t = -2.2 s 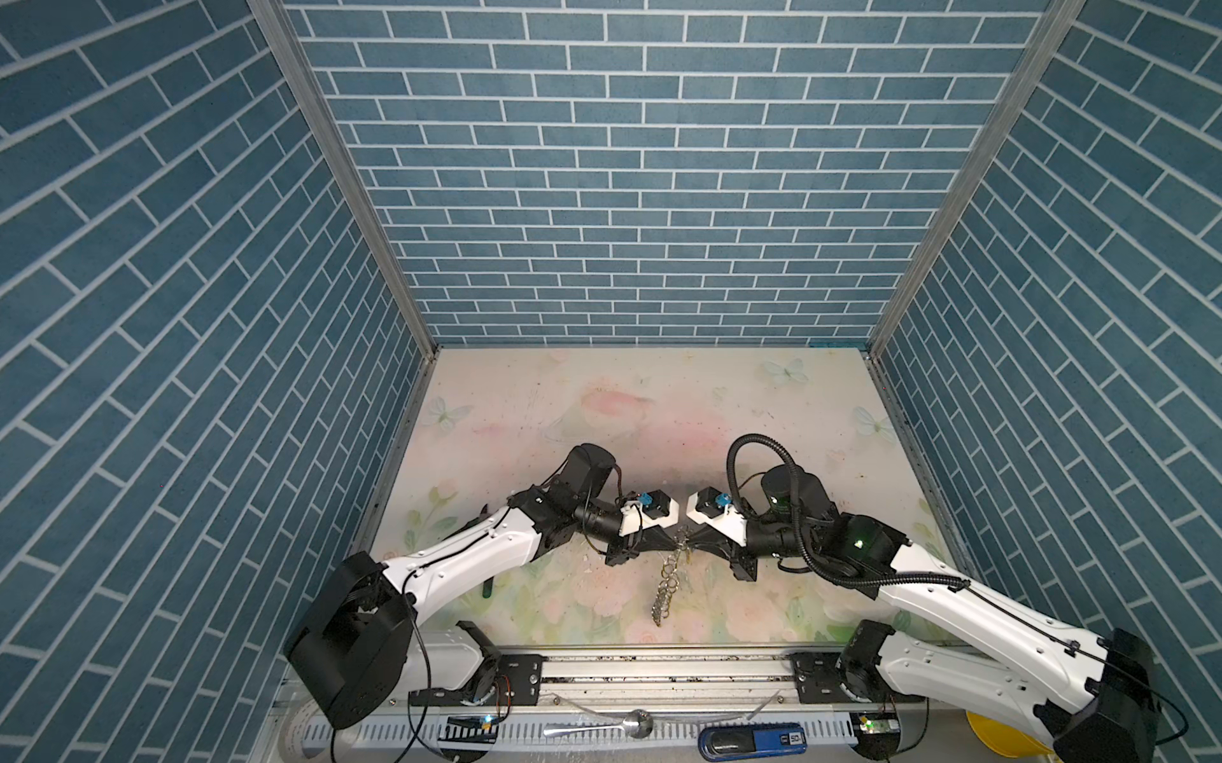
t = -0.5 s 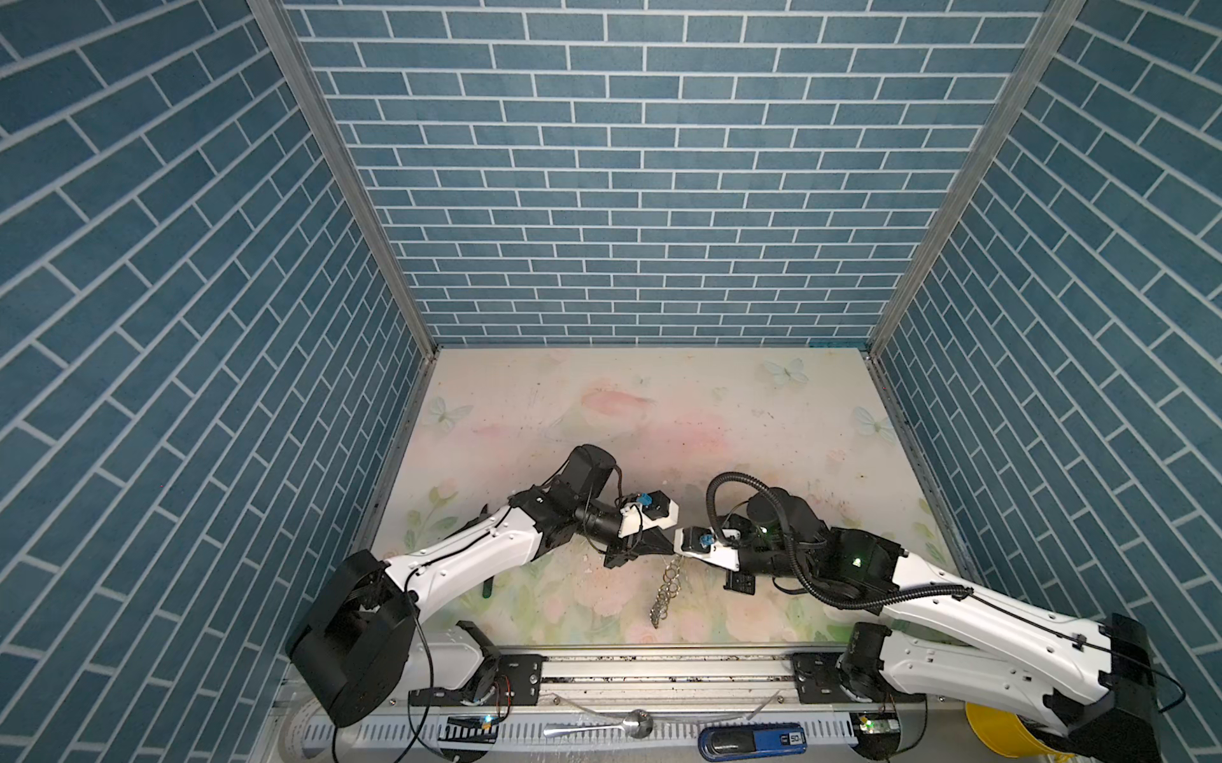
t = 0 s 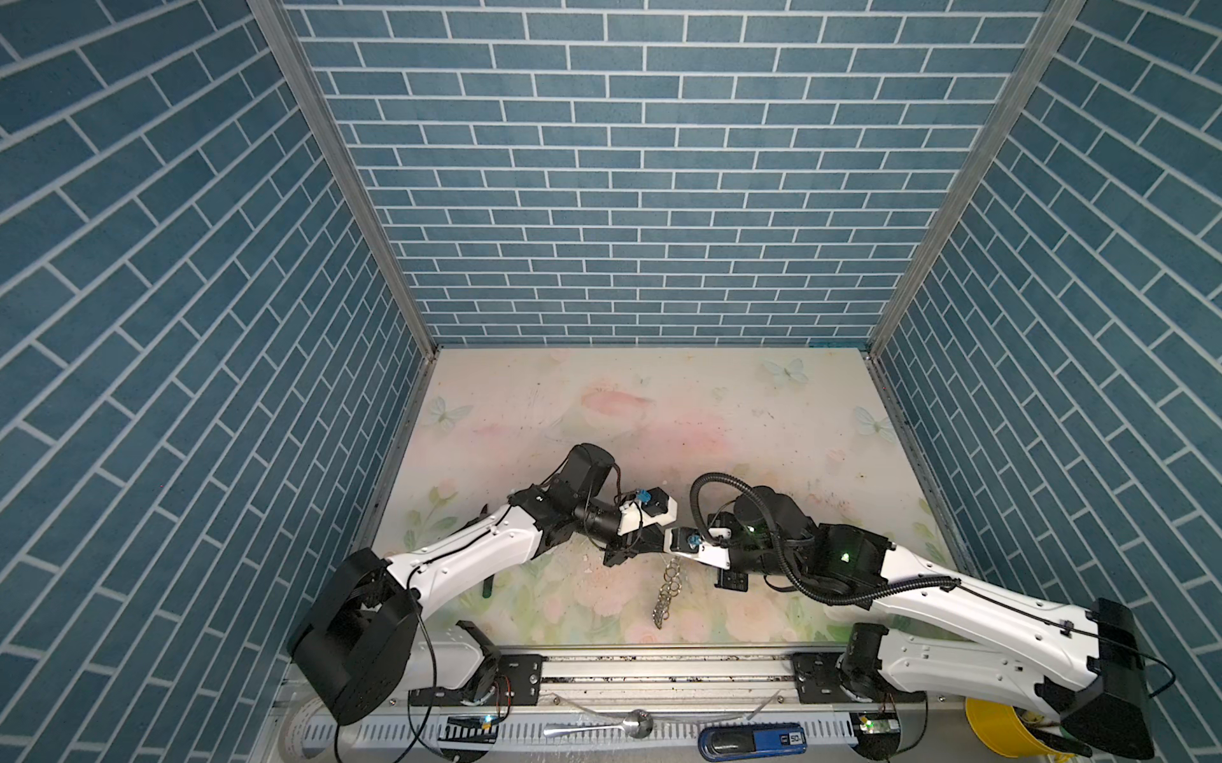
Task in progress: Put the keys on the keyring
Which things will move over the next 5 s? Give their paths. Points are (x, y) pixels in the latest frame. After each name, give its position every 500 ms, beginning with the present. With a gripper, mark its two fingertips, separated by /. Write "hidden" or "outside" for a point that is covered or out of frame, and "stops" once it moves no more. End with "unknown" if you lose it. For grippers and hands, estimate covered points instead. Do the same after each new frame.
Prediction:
robot's left gripper: (673, 548)/(673, 548) (673, 547)/(673, 548) (672, 535)/(672, 535) (668, 528)/(668, 528) (666, 524)/(666, 524) (670, 529)/(670, 529) (668, 531)/(668, 532) (671, 532)/(672, 533) (672, 534)/(672, 534) (672, 541)/(672, 541) (673, 549)/(673, 550)
robot's right gripper: (681, 552)/(681, 551) (687, 555)/(688, 555) (690, 563)/(690, 563) (700, 530)/(700, 530) (684, 529)/(684, 529) (682, 524)/(682, 523) (682, 524)/(682, 524) (689, 520)/(689, 520) (692, 529)/(692, 529) (699, 535)/(700, 534) (695, 544)/(695, 544)

